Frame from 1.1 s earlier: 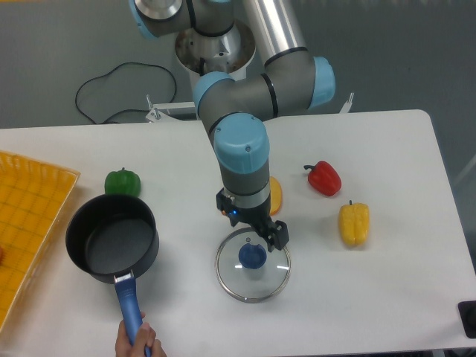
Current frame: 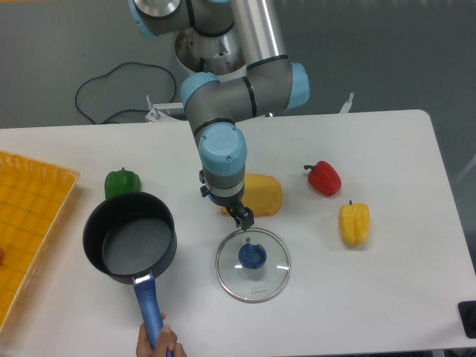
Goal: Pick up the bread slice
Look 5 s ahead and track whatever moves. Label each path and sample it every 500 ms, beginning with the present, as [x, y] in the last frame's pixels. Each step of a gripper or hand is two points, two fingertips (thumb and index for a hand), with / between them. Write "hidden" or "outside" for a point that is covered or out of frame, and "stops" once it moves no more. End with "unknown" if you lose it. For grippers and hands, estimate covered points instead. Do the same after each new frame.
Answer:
black saucepan with blue handle: [131, 245] [129, 248] [123, 247] [125, 246] [127, 245] [129, 245] [118, 239] [125, 240] [128, 240] stops
human hand: [167, 328]/[164, 315] [165, 329]/[162, 317] [161, 328]/[158, 315] [161, 329]/[158, 315] [161, 330]/[158, 316] [162, 330]/[160, 316] [155, 325]/[152, 311] [160, 325]/[158, 311] stops
gripper: [238, 224]/[213, 196] [243, 217]/[220, 190] [259, 217]/[242, 185] [257, 215]/[242, 184] [254, 210]/[240, 179] [256, 214]/[241, 184] [258, 215]/[243, 186] [255, 213]/[241, 183] [251, 210]/[238, 180] [251, 209]/[237, 179] [253, 215]/[240, 185]

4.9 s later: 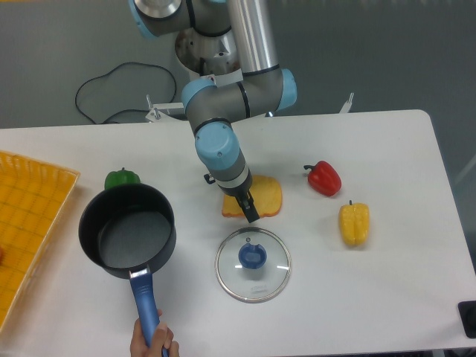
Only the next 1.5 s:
gripper: [252, 214]/[239, 184] [253, 212]/[242, 189] [250, 200]/[250, 200] [252, 198]/[252, 198]

